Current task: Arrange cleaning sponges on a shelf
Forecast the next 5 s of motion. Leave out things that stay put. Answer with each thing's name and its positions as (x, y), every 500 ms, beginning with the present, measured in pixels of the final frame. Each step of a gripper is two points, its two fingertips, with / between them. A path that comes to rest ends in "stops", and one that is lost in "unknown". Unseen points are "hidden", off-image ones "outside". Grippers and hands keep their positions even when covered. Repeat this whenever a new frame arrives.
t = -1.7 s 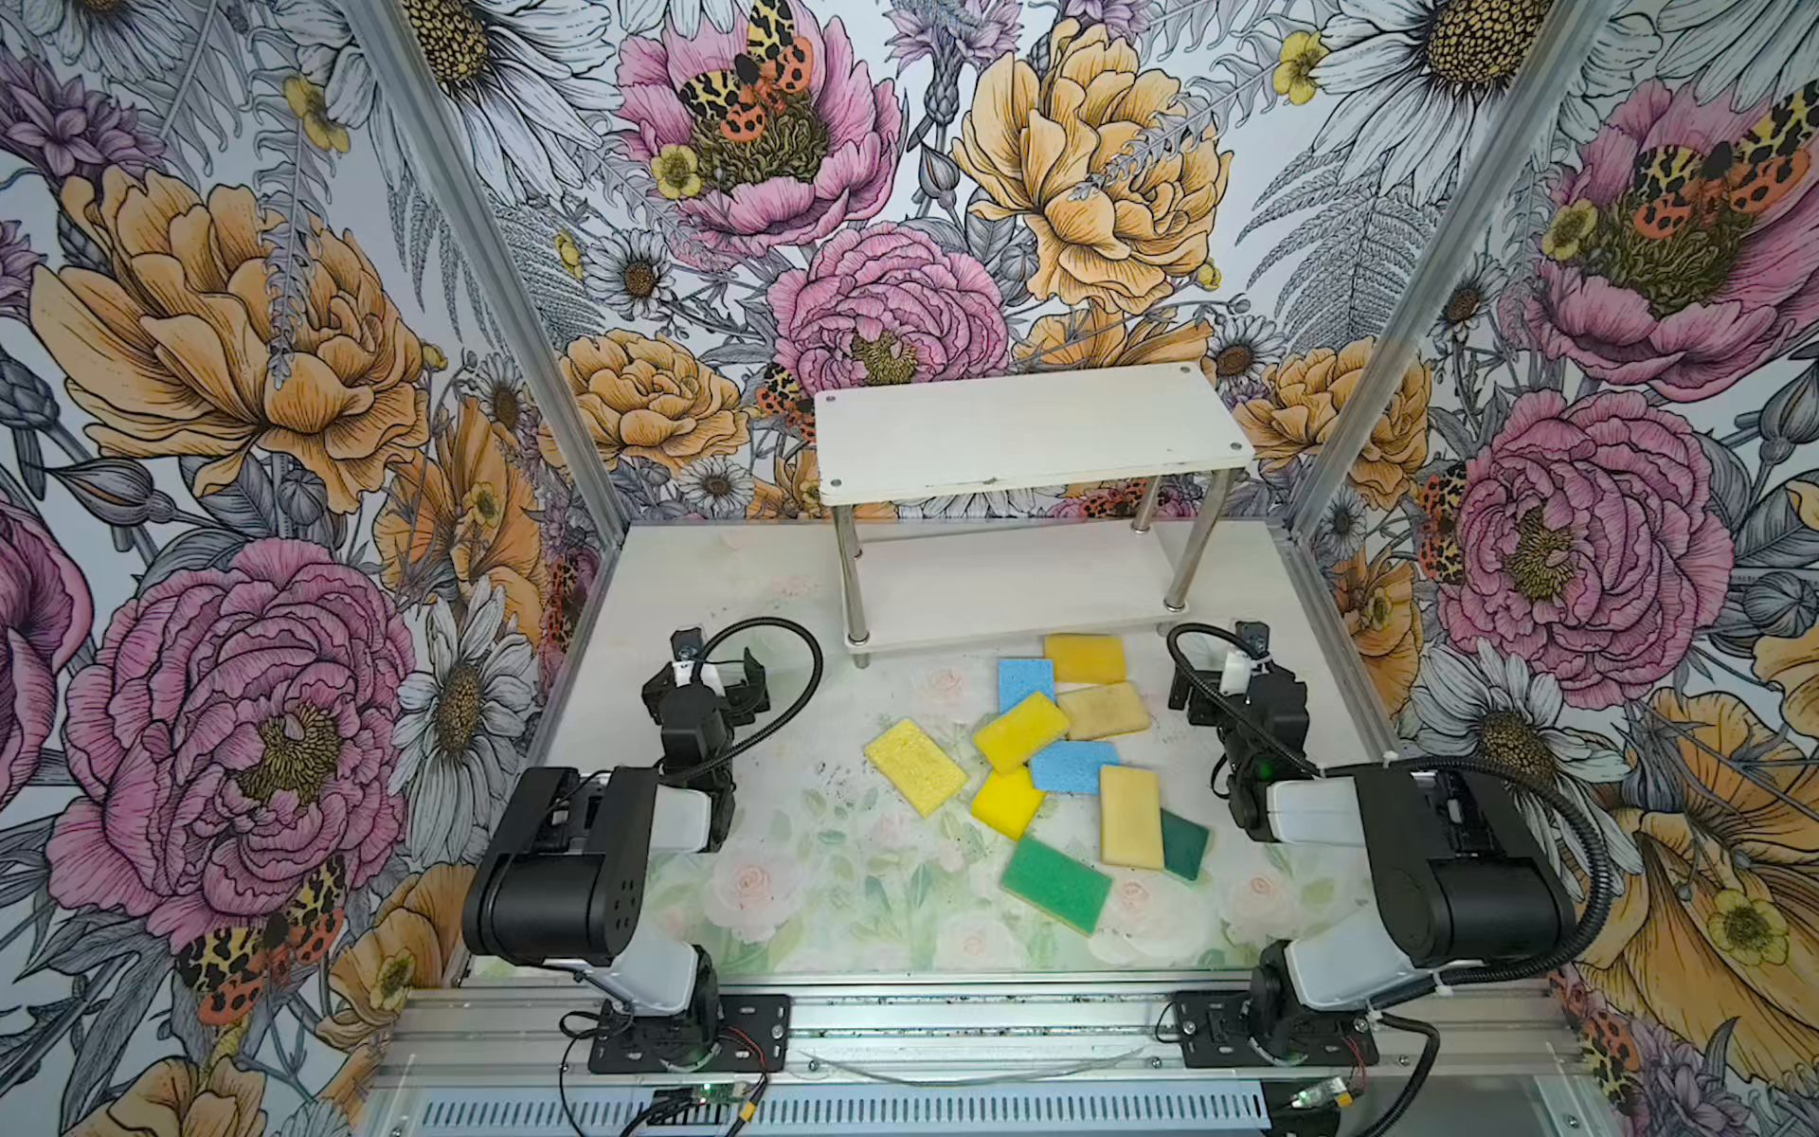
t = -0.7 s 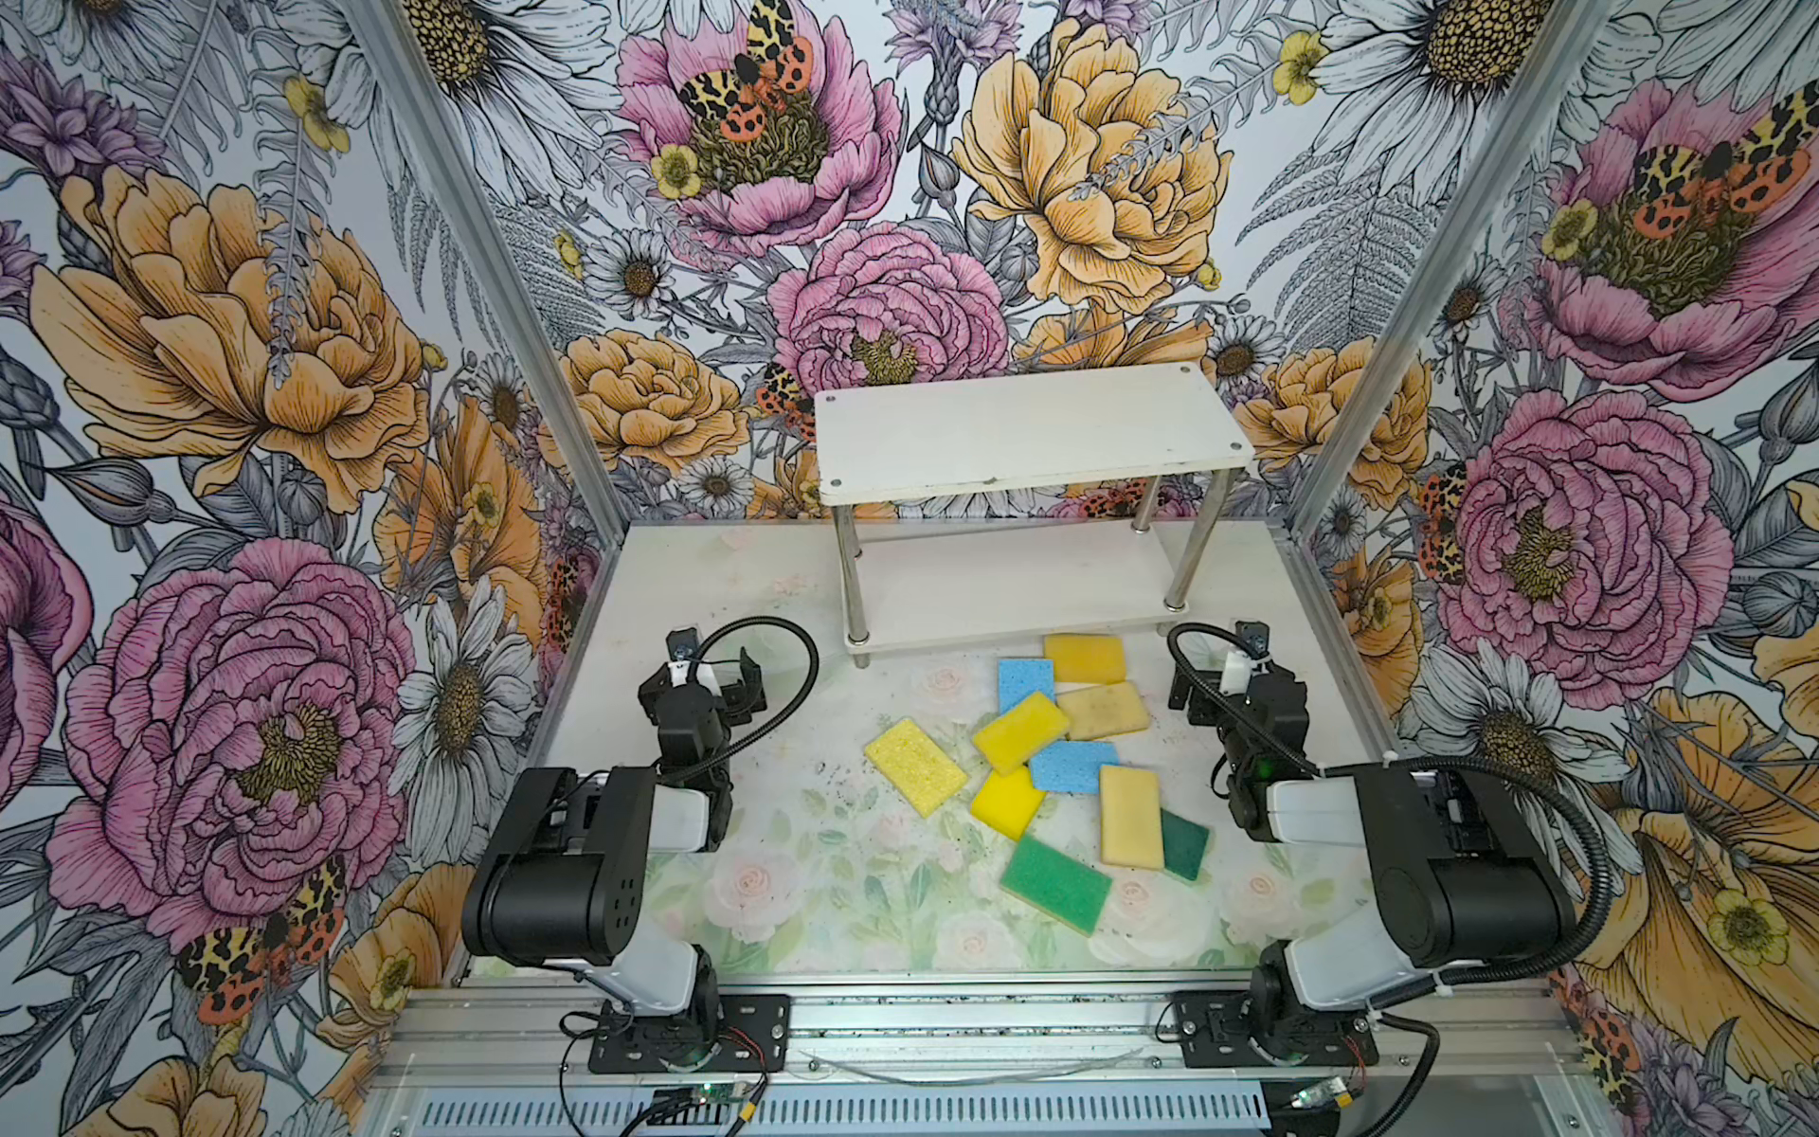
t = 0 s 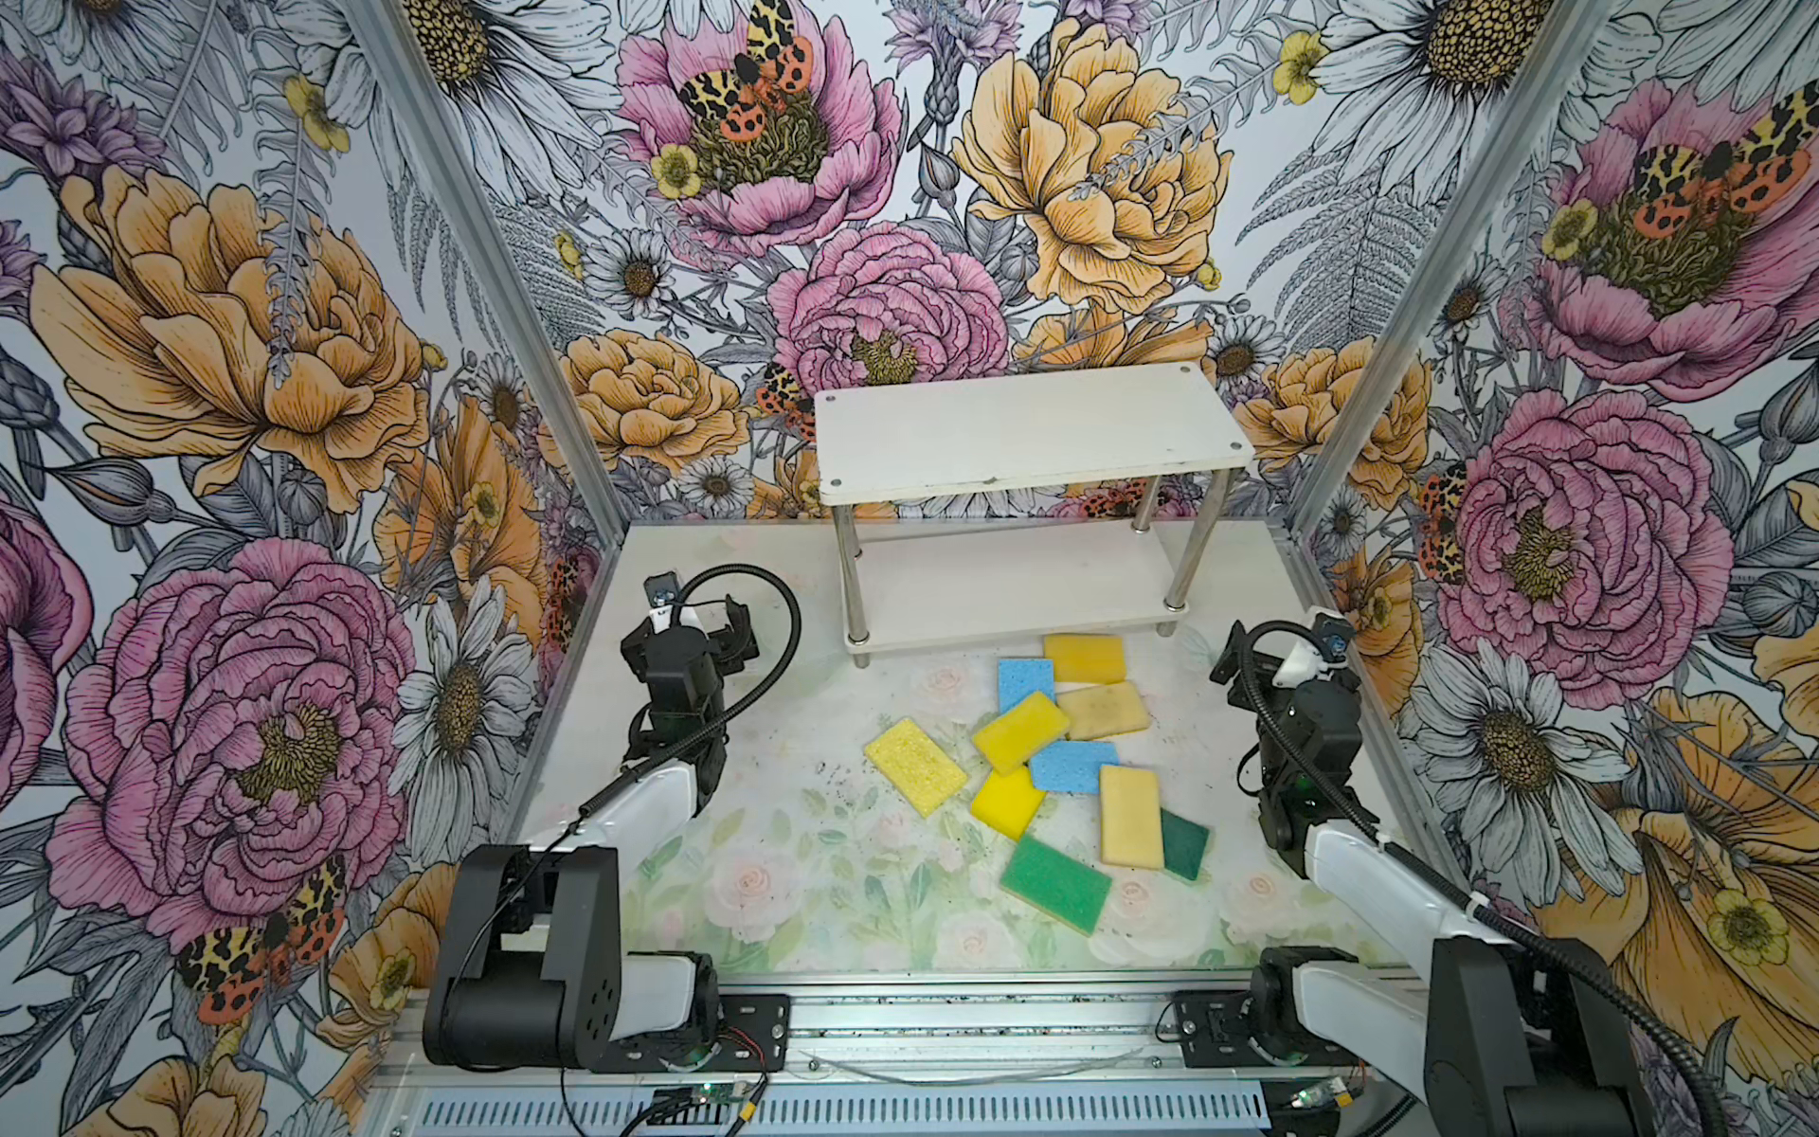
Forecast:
white two-tier shelf: (1023, 503) (1023, 503) (1023, 503) (1023, 503) (1023, 503) (1023, 503) (1019, 508) (1015, 534) stops
robot's left gripper: (651, 620)/(727, 599) (647, 625)/(718, 590) (714, 634)/(779, 605) (805, 676)/(865, 653) (748, 654)/(786, 604) (764, 598)/(795, 548) (817, 597)/(852, 551) (814, 621)/(849, 574) (770, 656)/(803, 604) (789, 684)/(823, 633) (770, 669)/(801, 615)
robot's right gripper: (1240, 624)/(1317, 648) (1231, 603)/(1301, 633) (1174, 636)/(1230, 668) (1147, 691)/(1203, 723) (1237, 576)/(1283, 630) (1223, 504)/(1253, 553) (1176, 512)/(1203, 557) (1167, 567)/(1205, 609) (1249, 645)/(1284, 702) (1173, 652)/(1212, 700) (1128, 619)/(1168, 658)

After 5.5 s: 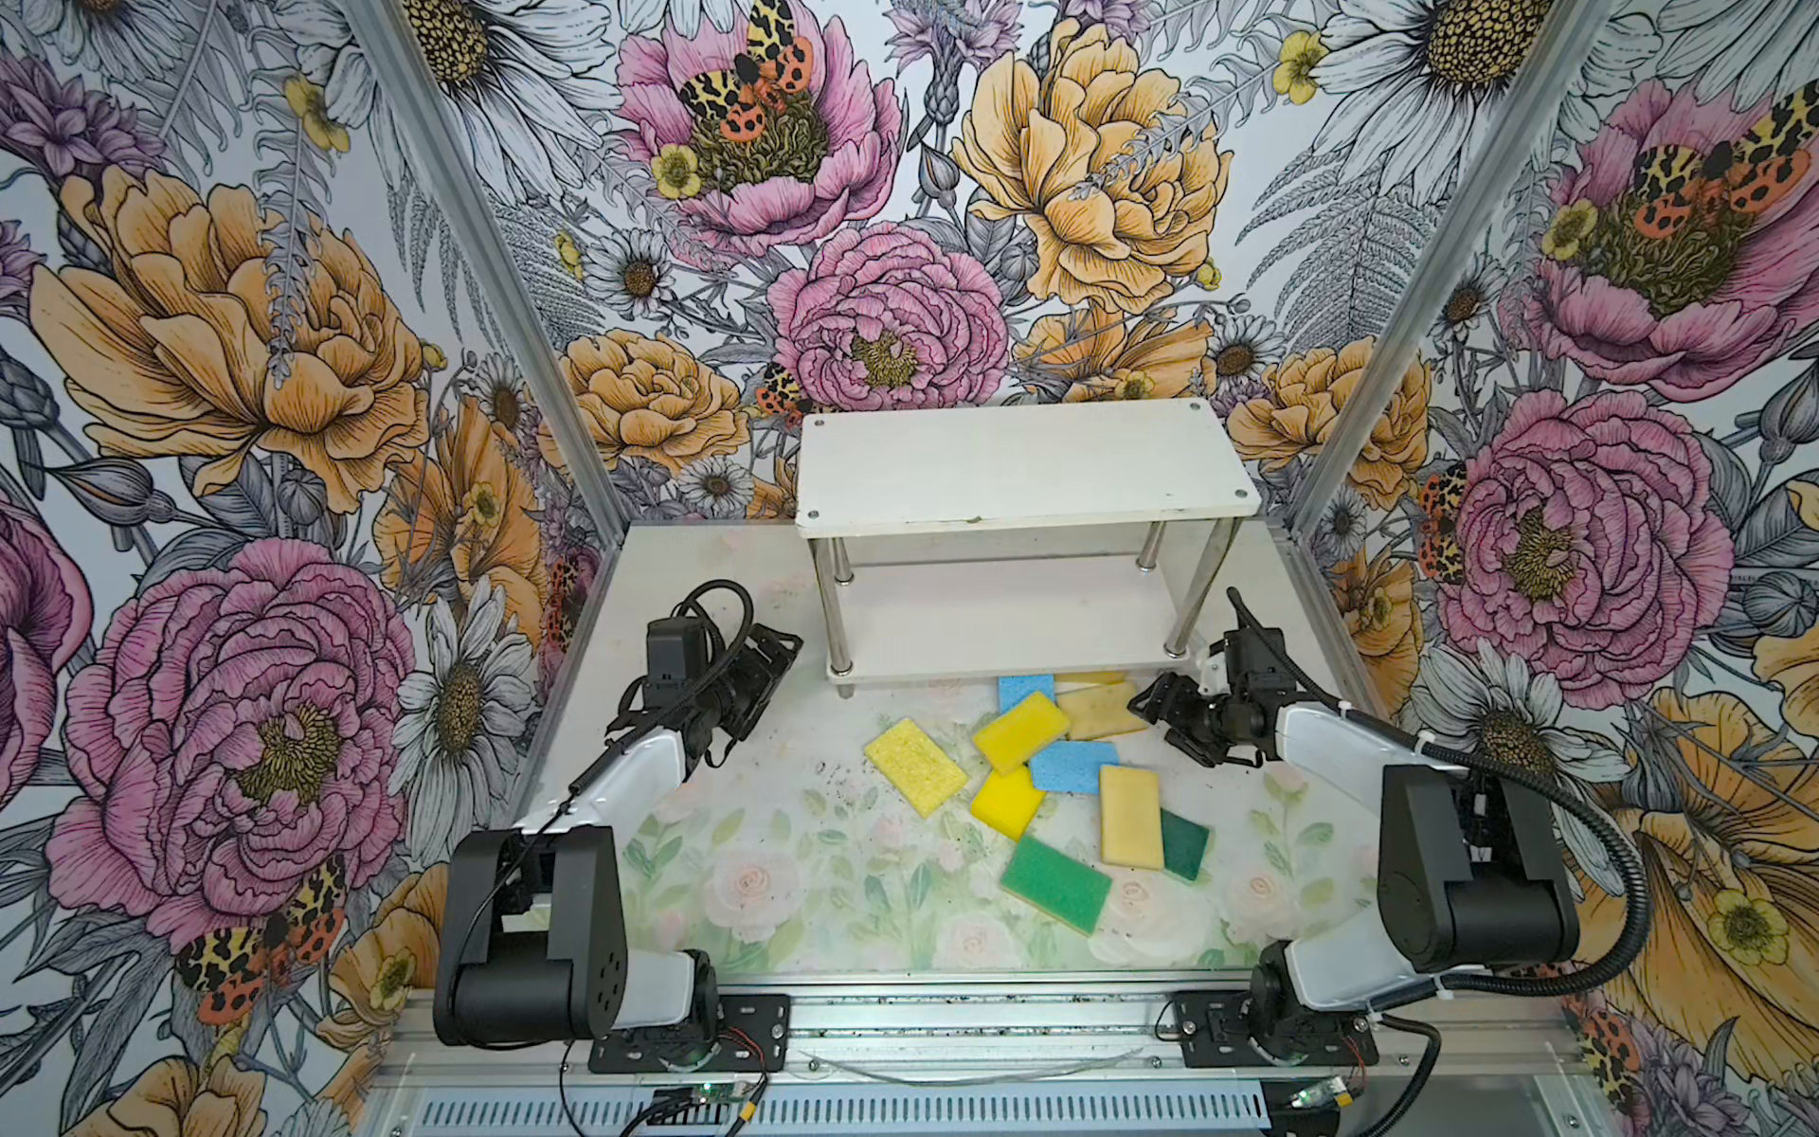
pale orange sponge: (1103, 711) (1103, 711) (1100, 711) (1109, 709) (1112, 698) (1089, 683) (1020, 677) (1006, 680) (979, 678) (932, 667) (945, 707)
robot's left gripper: (769, 694)/(801, 641) (779, 697)/(811, 645) (775, 708)/(807, 655) (771, 710)/(803, 659) (809, 718)/(845, 676) (892, 740)/(928, 708) (949, 704)/(978, 680) (956, 693)/(978, 675) (956, 678)/(962, 673) (889, 654)/(892, 650) (919, 708)/(921, 705)
robot's right gripper: (1131, 705)/(1166, 734) (1132, 697)/(1160, 716) (1124, 717)/(1141, 727) (1146, 732)/(1147, 732) (1169, 717)/(1171, 718) (1132, 707)/(1133, 708) (1065, 698)/(1066, 699) (1053, 702)/(1054, 703) (1035, 704)/(1036, 704) (1031, 686)/(1066, 700) (1010, 705)/(1030, 705)

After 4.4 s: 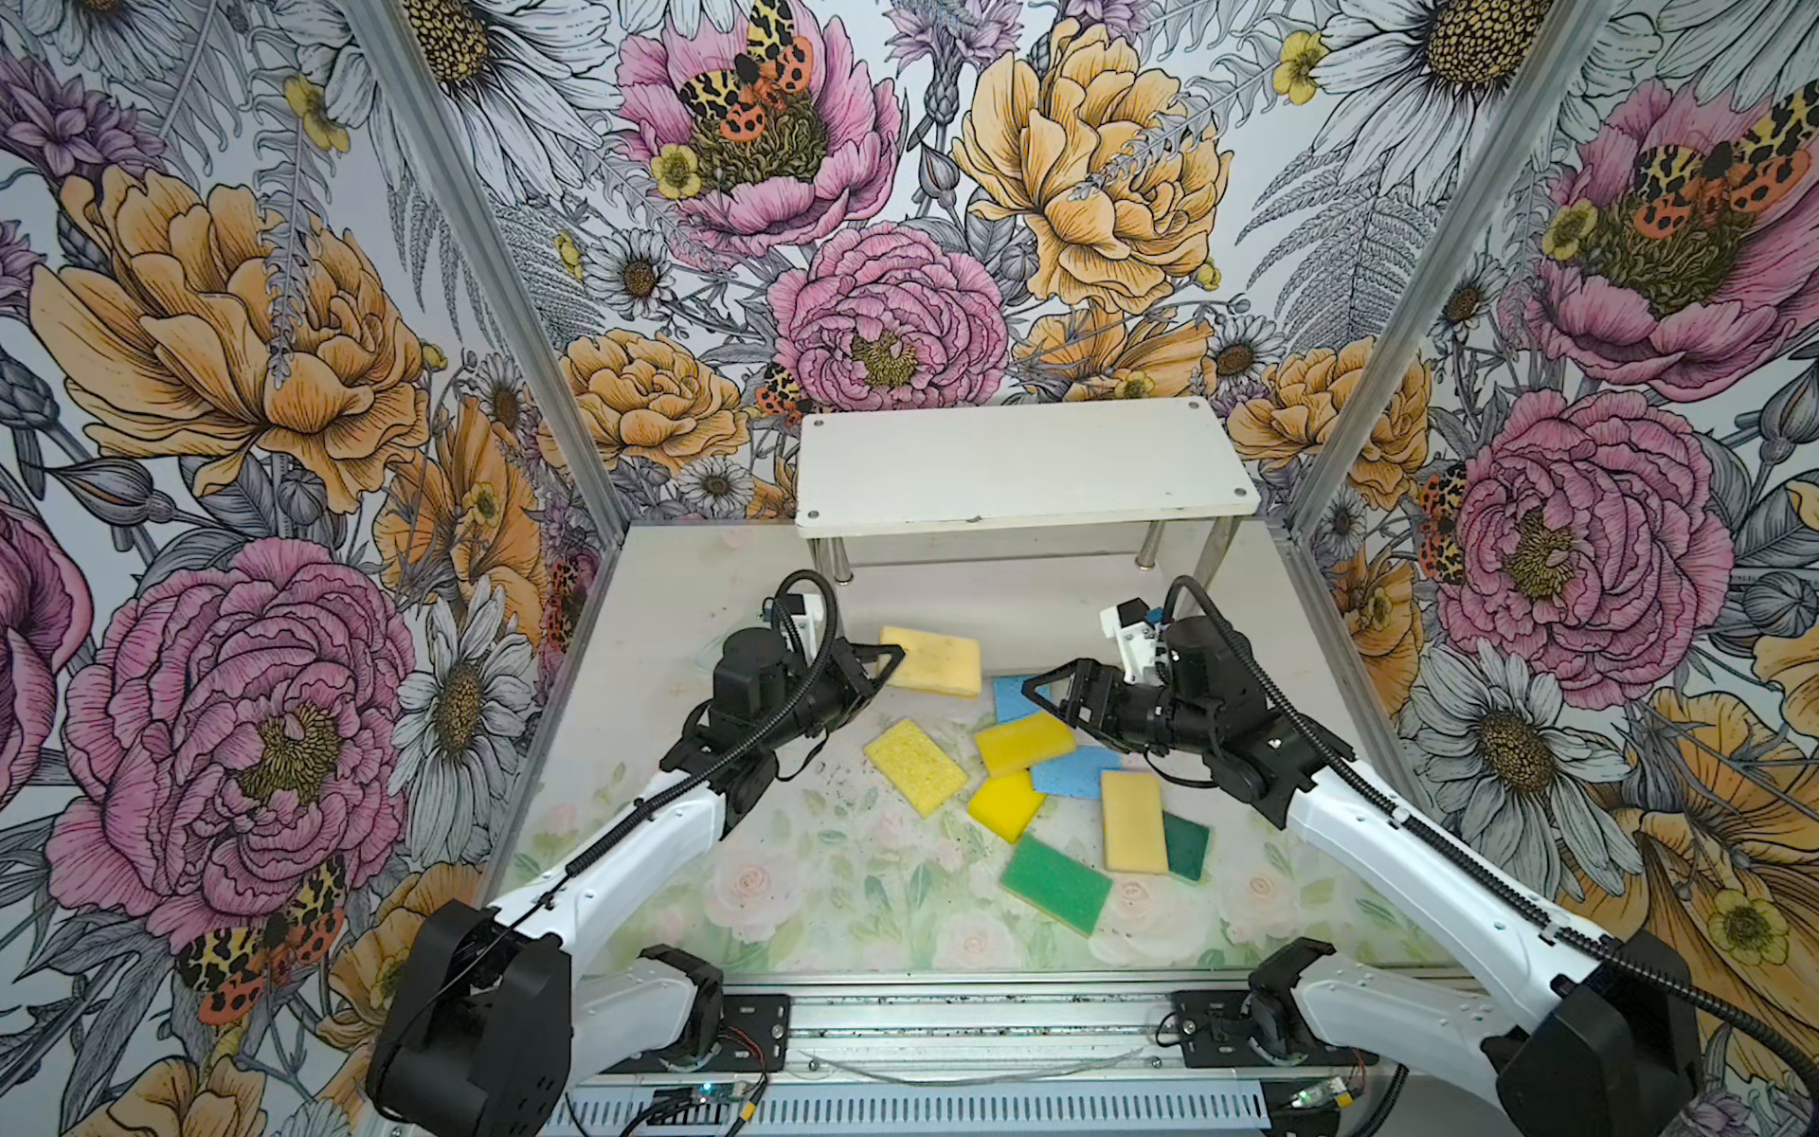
pale orange sponge: (929, 659) (942, 699) (955, 739) (951, 738) (944, 736) (944, 697) (938, 653) (902, 620) (878, 619) stops
robot's left gripper: (899, 656)/(902, 653) (912, 701)/(915, 698) (928, 713)/(930, 711) (924, 709)/(926, 708) (919, 710)/(922, 708) (838, 687)/(868, 669) (753, 722)/(792, 690) (743, 731)/(783, 694) stops
robot's right gripper: (1024, 688)/(1058, 707) (1015, 700)/(1036, 701) (986, 736)/(1002, 734) (983, 744)/(994, 742) (981, 749)/(982, 749) (983, 734)/(984, 734) (962, 676)/(963, 677) (923, 637)/(924, 638) (897, 637)/(898, 637) stops

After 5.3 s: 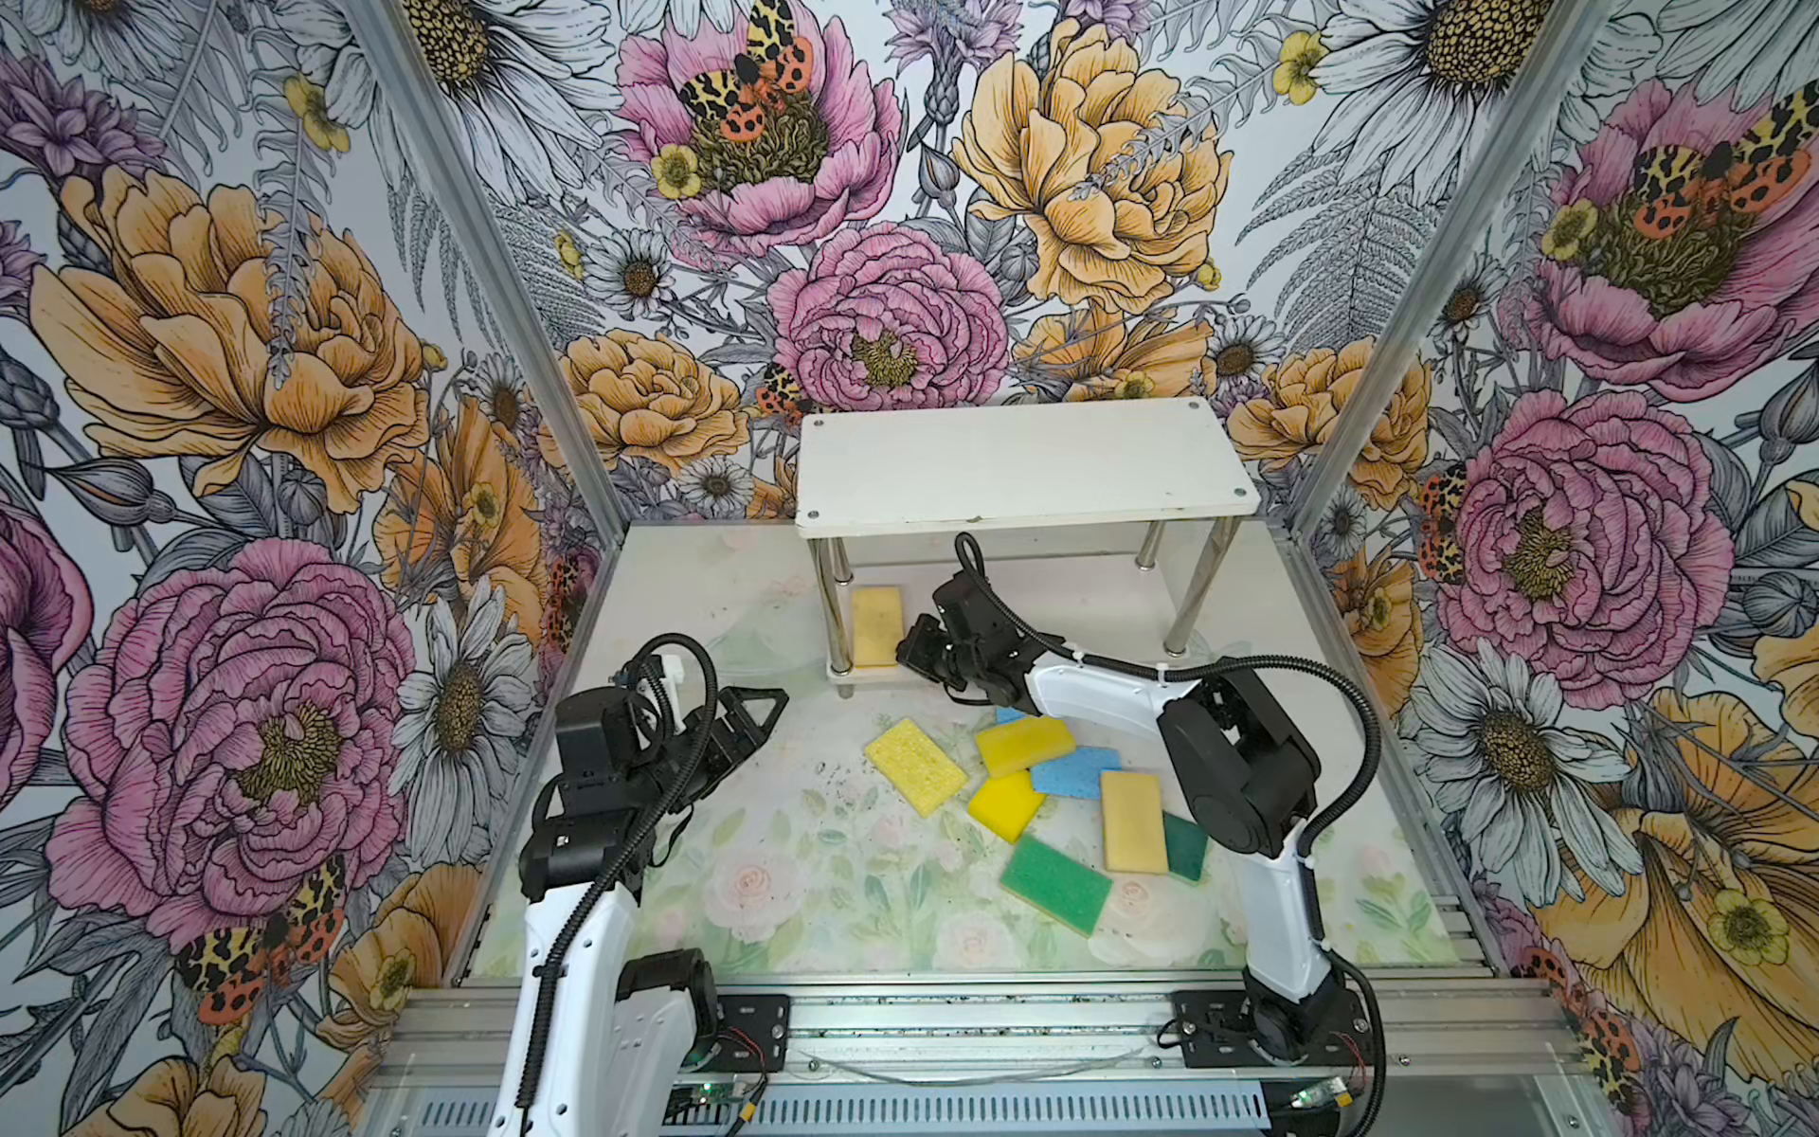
robot's left gripper: (743, 736)/(784, 696) (743, 736)/(784, 696) (743, 736)/(784, 696) (744, 736)/(784, 696) (746, 737)/(786, 697) (752, 738)/(789, 698) (844, 785)/(886, 752) (869, 786)/(900, 753) (882, 780)/(905, 755) (888, 781)/(900, 768) (894, 770)/(895, 769)
robot's right gripper: (899, 646)/(900, 647) (899, 648)/(904, 652) (893, 648)/(908, 657) (885, 640)/(912, 656) (885, 635)/(916, 653) (896, 632)/(931, 650) (946, 674)/(982, 688) (976, 721)/(1012, 731) (986, 722)/(1023, 733) stops

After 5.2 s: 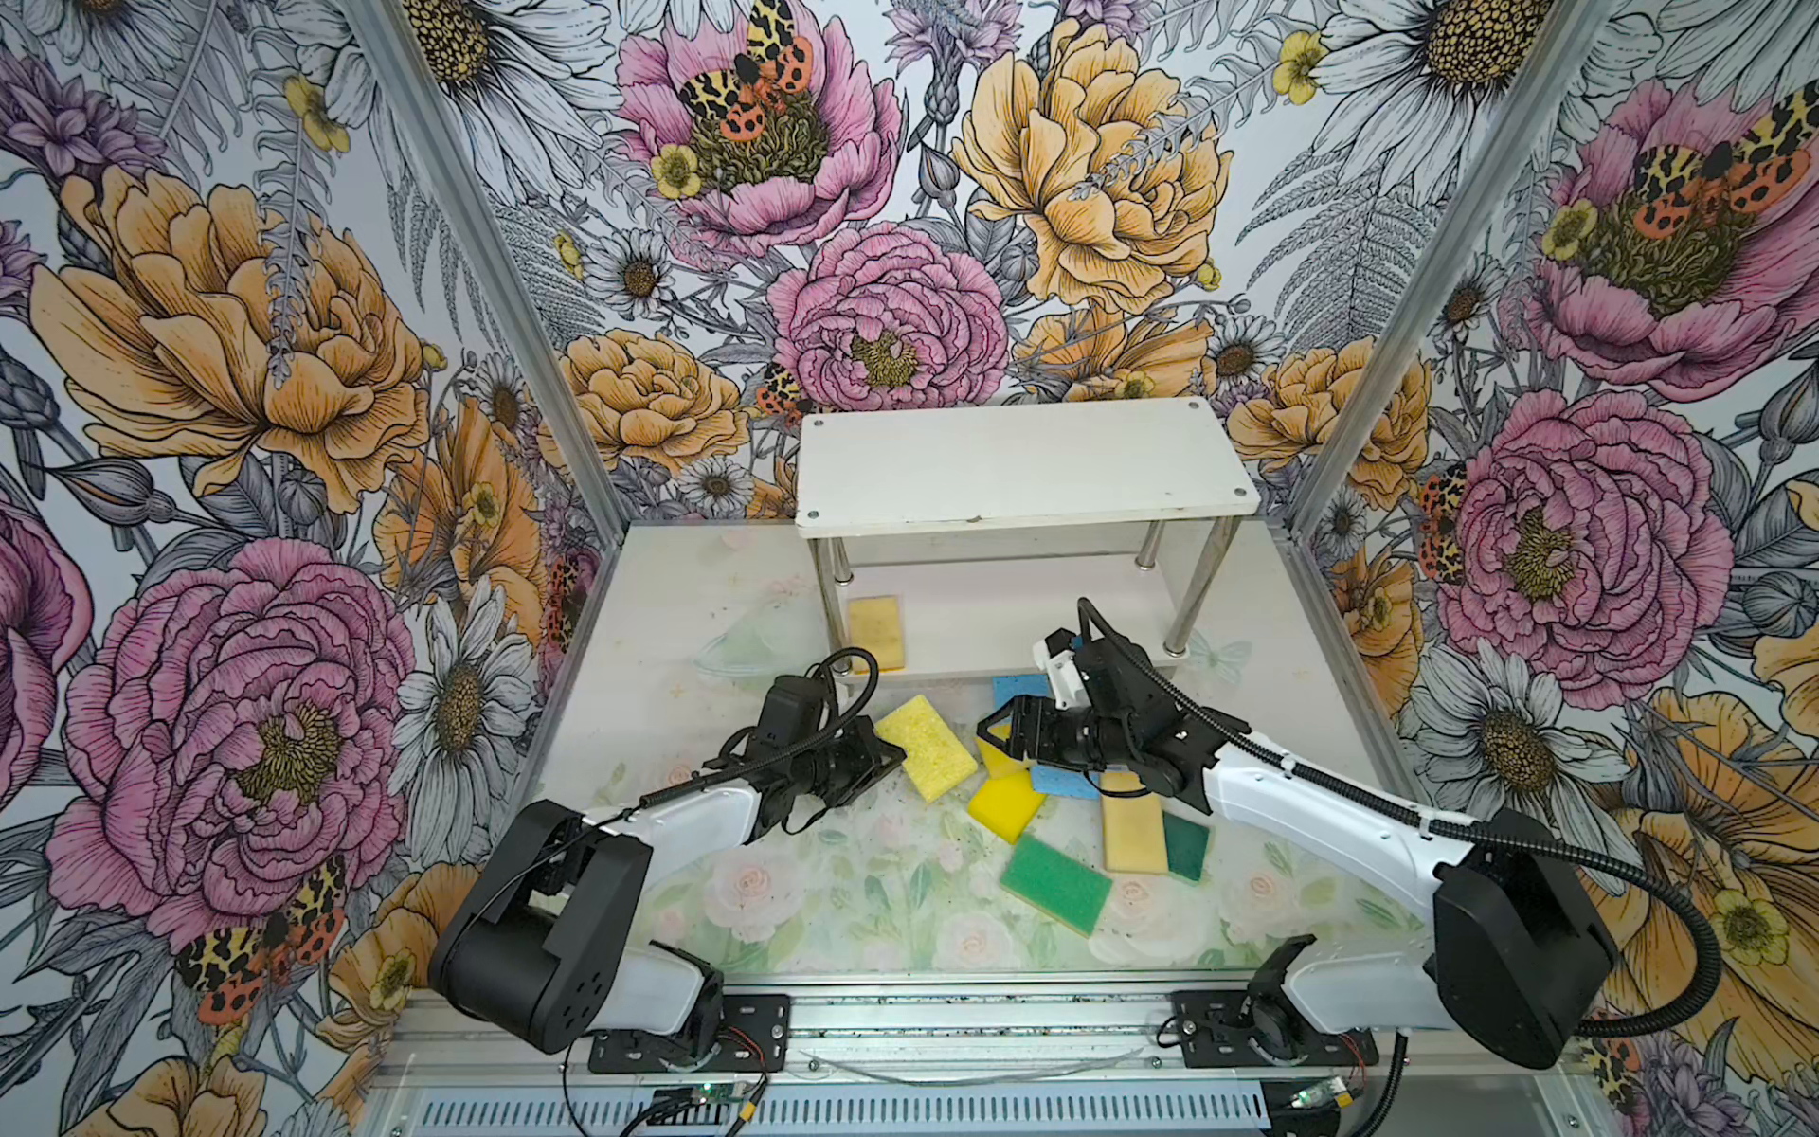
porous light yellow sponge: (927, 748) (935, 742) (938, 742) (938, 745) (946, 731) (969, 671) (952, 640) (935, 617) stops
robot's left gripper: (903, 756)/(904, 755) (910, 748)/(911, 748) (914, 747)/(915, 746) (914, 746)/(915, 745) (869, 728)/(898, 706) (806, 746)/(835, 715) stops
robot's right gripper: (979, 729)/(1015, 738) (973, 746)/(1001, 751) (966, 762)/(984, 765) (969, 766)/(970, 766) (979, 751)/(980, 751) (995, 694)/(996, 695) (977, 665)/(978, 665) (959, 638)/(960, 638) stops

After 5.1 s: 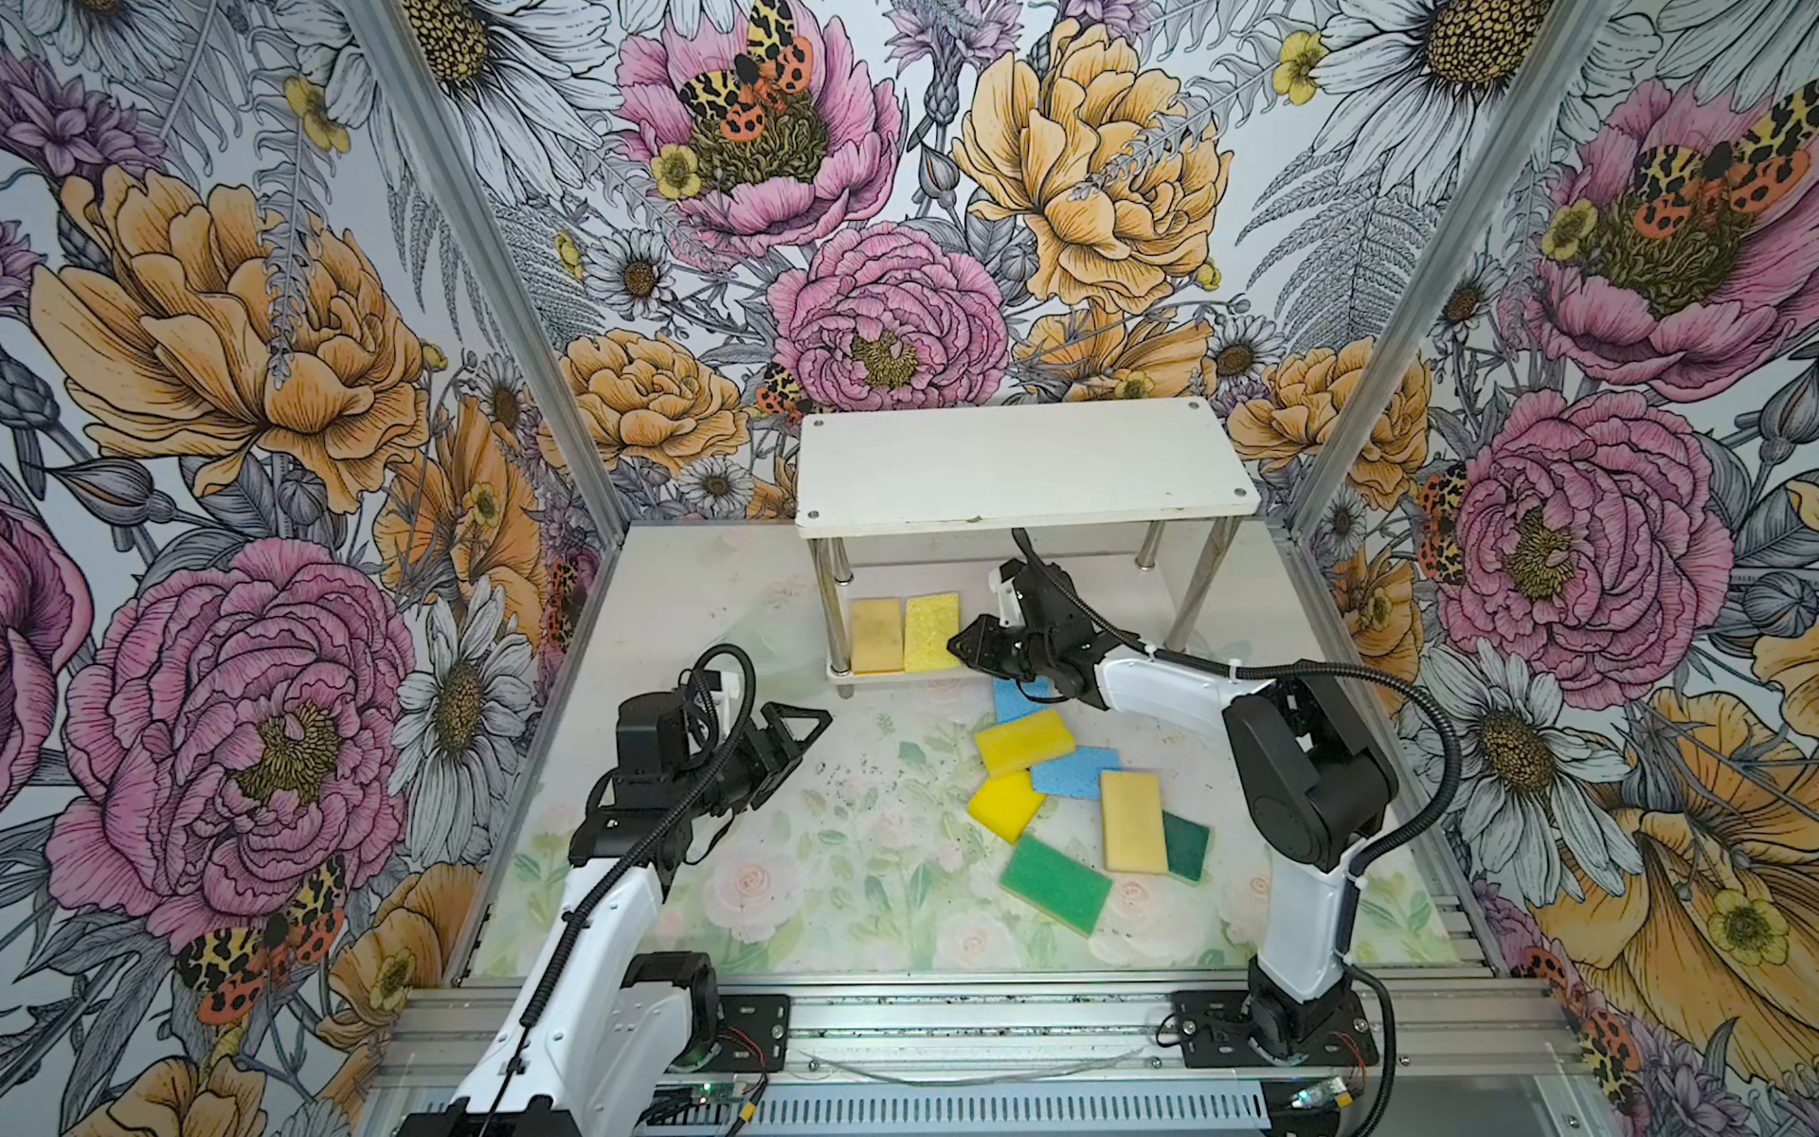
robot's left gripper: (800, 754)/(828, 718) (800, 756)/(829, 719) (800, 757)/(829, 719) (801, 758)/(830, 720) (827, 769)/(860, 735) (886, 793)/(927, 767) (912, 809)/(956, 785) (971, 811)/(1019, 794) (985, 816)/(1035, 801) (986, 815)/(1035, 800) (983, 789)/(1026, 772)
robot's right gripper: (949, 644)/(959, 648) (942, 642)/(965, 650) (933, 635)/(956, 643) (936, 631)/(959, 640) (965, 643)/(990, 652) (1023, 720)/(1051, 729) (1091, 773)/(1135, 783) (1130, 815)/(1184, 826) (1133, 824)/(1162, 830) (1142, 821)/(1143, 822) (1116, 773)/(1117, 774)

